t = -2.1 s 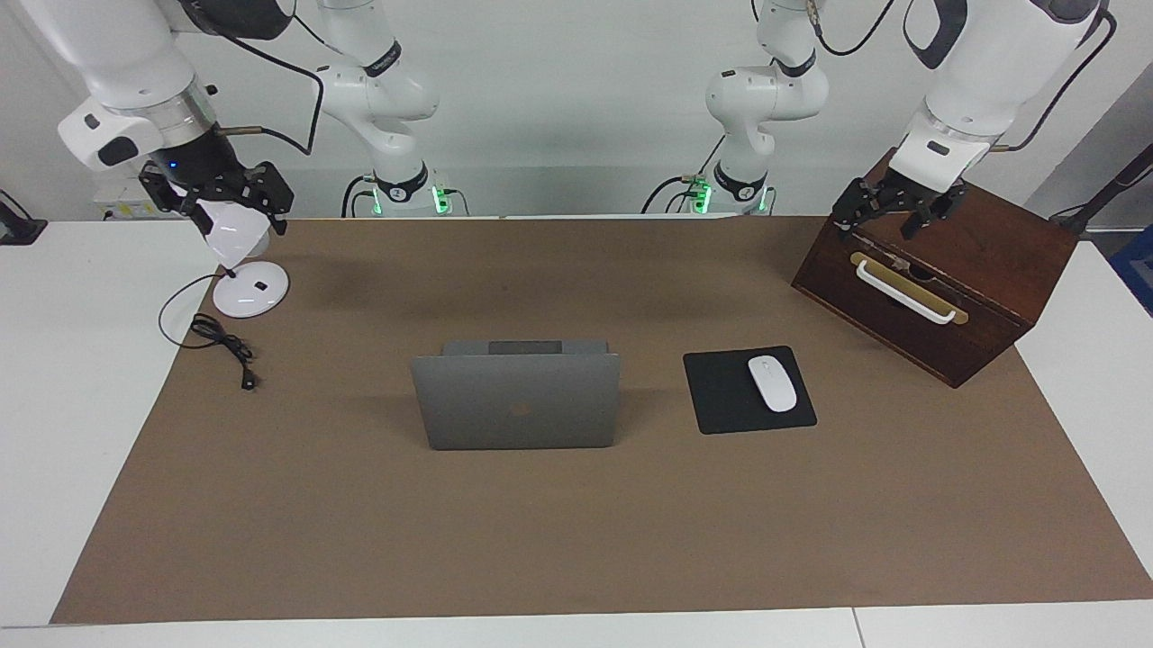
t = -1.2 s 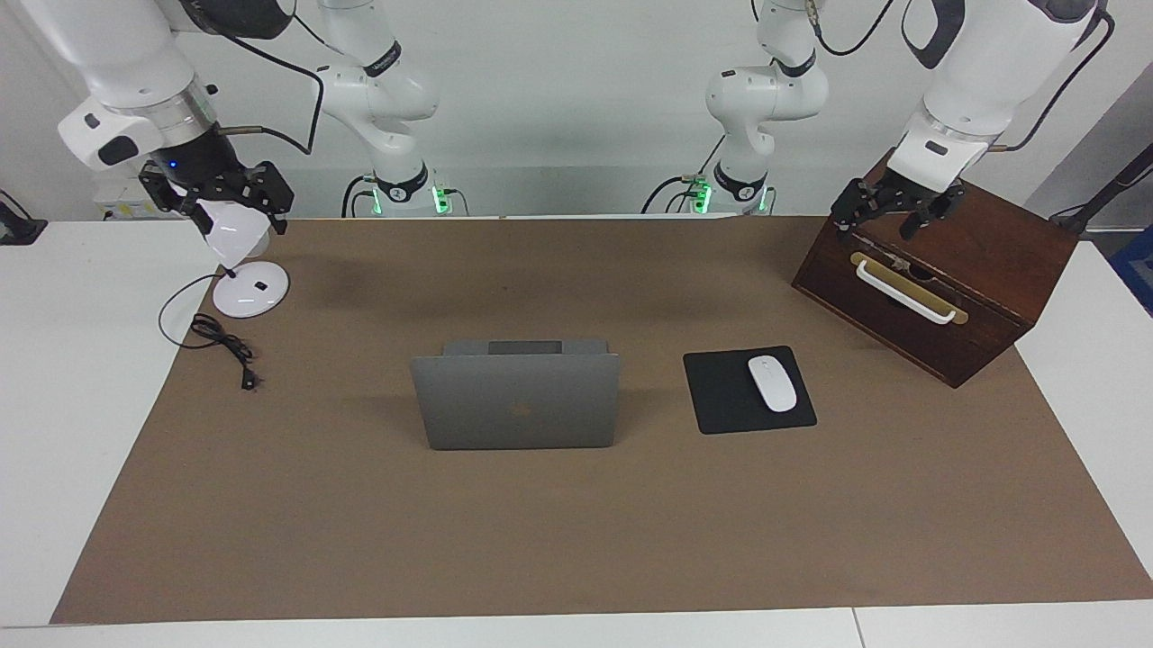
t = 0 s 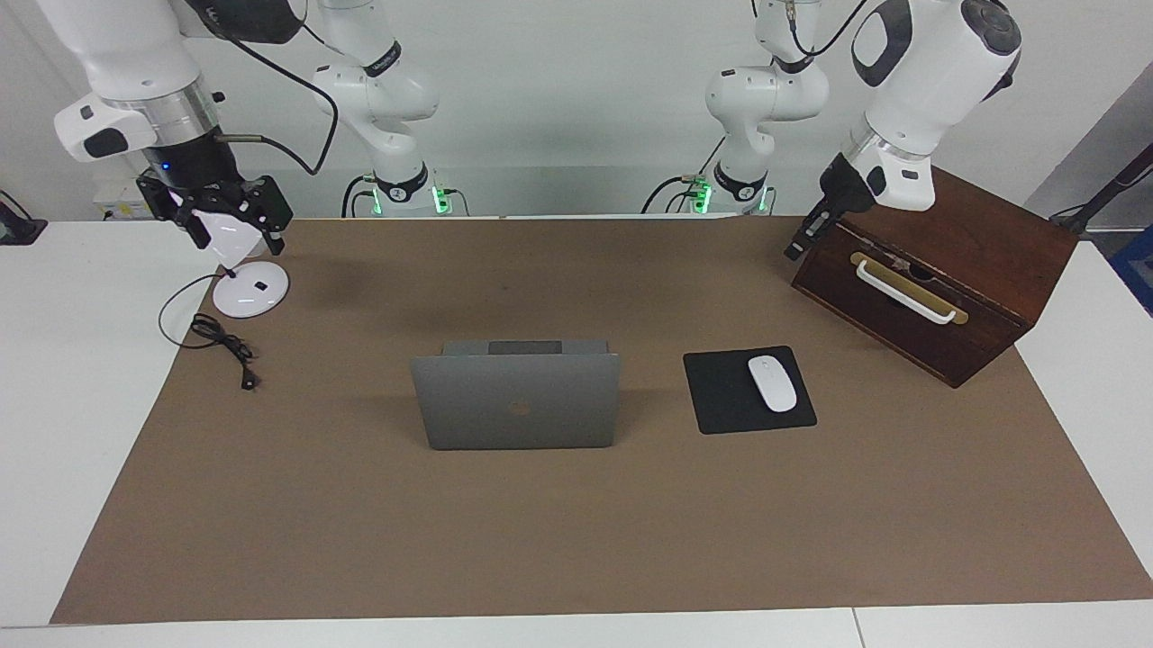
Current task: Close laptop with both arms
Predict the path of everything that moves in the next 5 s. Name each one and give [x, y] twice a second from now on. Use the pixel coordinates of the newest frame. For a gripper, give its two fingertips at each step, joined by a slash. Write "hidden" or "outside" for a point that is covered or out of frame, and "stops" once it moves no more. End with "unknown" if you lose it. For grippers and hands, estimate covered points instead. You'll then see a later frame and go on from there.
robot's left gripper: [793, 255]/[793, 255] [759, 268]/[759, 268] [717, 279]/[717, 278] [680, 306]/[680, 305] [637, 325]/[636, 325] [613, 338]/[613, 338] [599, 346]/[598, 346] [591, 349]/[591, 348] stops
robot's right gripper: [207, 245]/[275, 251] [210, 264]/[274, 268] [202, 299]/[263, 303] [218, 358]/[286, 361] [290, 405]/[308, 407] [367, 420]/[368, 420] [436, 416]/[437, 416] [471, 401]/[471, 401] [488, 385]/[488, 385] [496, 376]/[496, 376] [498, 371]/[498, 371]

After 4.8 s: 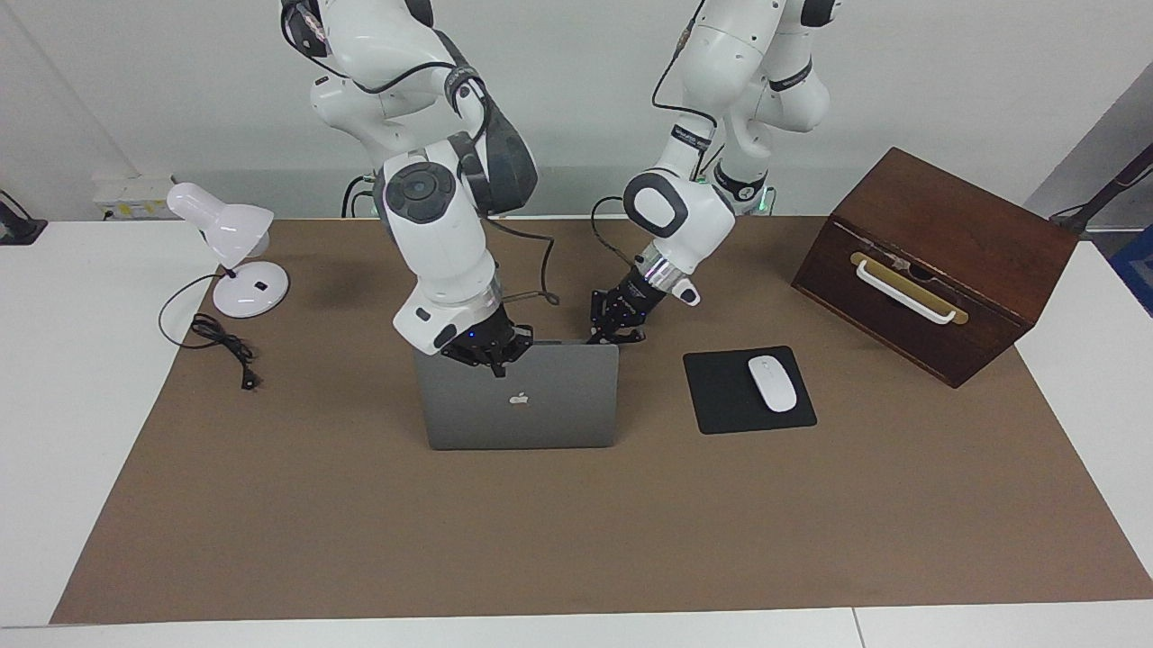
robot's right gripper: [499, 373]/[499, 373] [500, 367]/[501, 367] [499, 360]/[500, 360] [497, 353]/[497, 353] [494, 347]/[494, 347] [491, 342]/[492, 342] stops

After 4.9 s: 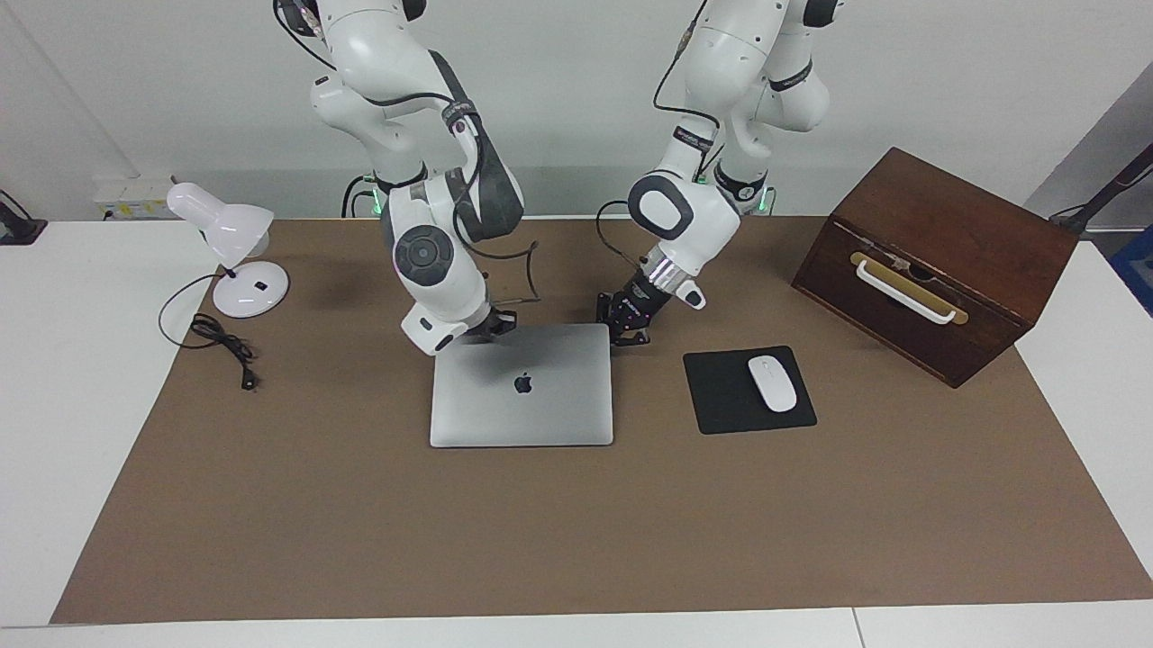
robot's right gripper: [488, 337]/[489, 337] [488, 336]/[488, 336] [488, 336]/[488, 336] [488, 335]/[488, 335] [488, 334]/[489, 334] [488, 334]/[489, 334] [488, 334]/[488, 334] [488, 331]/[488, 331] [484, 327]/[485, 327] [477, 326]/[478, 326] [455, 324]/[455, 324]

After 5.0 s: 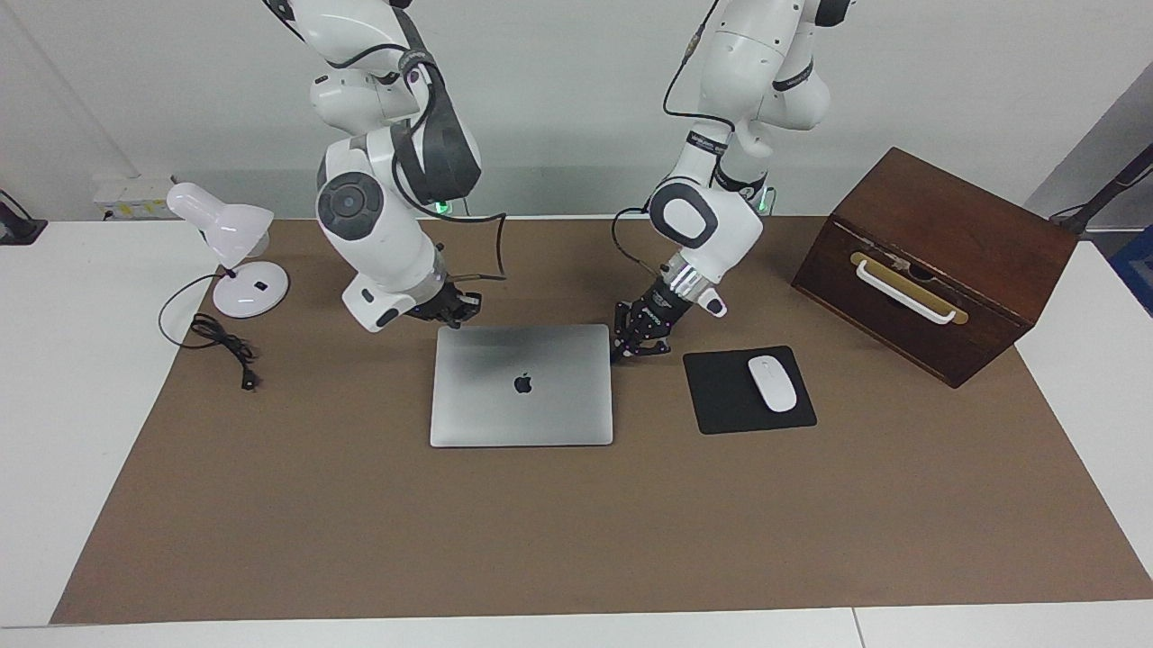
robot's left gripper: [614, 363]/[614, 363] [622, 366]/[622, 366] [661, 384]/[660, 384] [704, 405]/[704, 405] [725, 416]/[724, 415] [790, 405]/[790, 405] [818, 385]/[818, 384] [821, 321]/[821, 320] [812, 274]/[813, 274] [810, 279]/[835, 269] [819, 267]/[869, 261]
robot's right gripper: [457, 324]/[458, 324] [382, 321]/[382, 321] [300, 306]/[300, 306] [250, 284]/[262, 283] [217, 279]/[270, 276] [175, 259]/[249, 259] [166, 243]/[239, 244] [167, 242]/[240, 244] [168, 242]/[240, 244] [182, 228]/[253, 230] [186, 227]/[256, 229]

